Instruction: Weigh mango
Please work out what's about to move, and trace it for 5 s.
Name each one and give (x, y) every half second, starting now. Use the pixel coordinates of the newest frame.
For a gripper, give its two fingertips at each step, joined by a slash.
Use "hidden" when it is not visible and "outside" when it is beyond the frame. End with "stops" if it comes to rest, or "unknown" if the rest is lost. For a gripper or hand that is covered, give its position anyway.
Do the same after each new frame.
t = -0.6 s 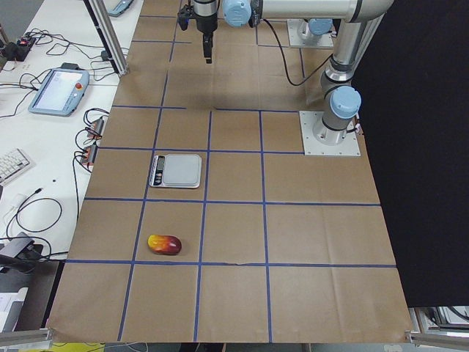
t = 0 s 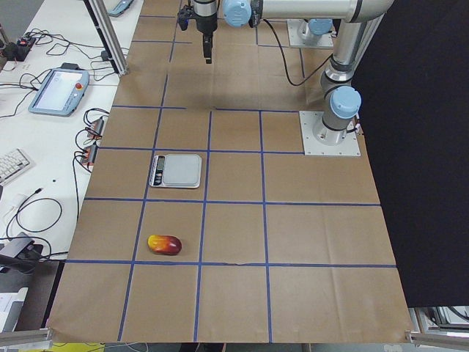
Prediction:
red and yellow mango: (165, 245) (165, 245) (165, 245) (165, 245) (165, 245) (165, 245) (165, 245) (165, 245) (166, 226) (168, 201) (170, 182)
black robot gripper: (209, 63)/(209, 58) (208, 65)/(208, 60) (207, 68)/(207, 63) (199, 94)/(199, 89) (189, 139)/(190, 133) (176, 201)/(177, 193) (166, 235)/(167, 225) (158, 259)/(160, 248) (158, 240)/(160, 229) (159, 215)/(161, 204) (160, 194)/(163, 184)

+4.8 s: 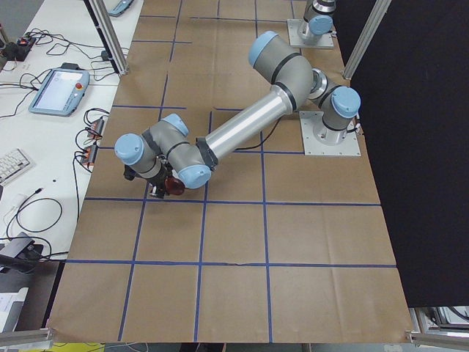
red and yellow mango: (169, 185) (173, 177) (177, 169) (180, 163) stops
black robot gripper: (159, 197)/(161, 187) (163, 188)/(166, 178) (168, 179)/(170, 170) (173, 166)/(175, 156) (181, 136)/(183, 128) (190, 106)/(191, 99) (198, 81)/(198, 75) (205, 75)/(205, 69) (212, 68)/(212, 63) stops

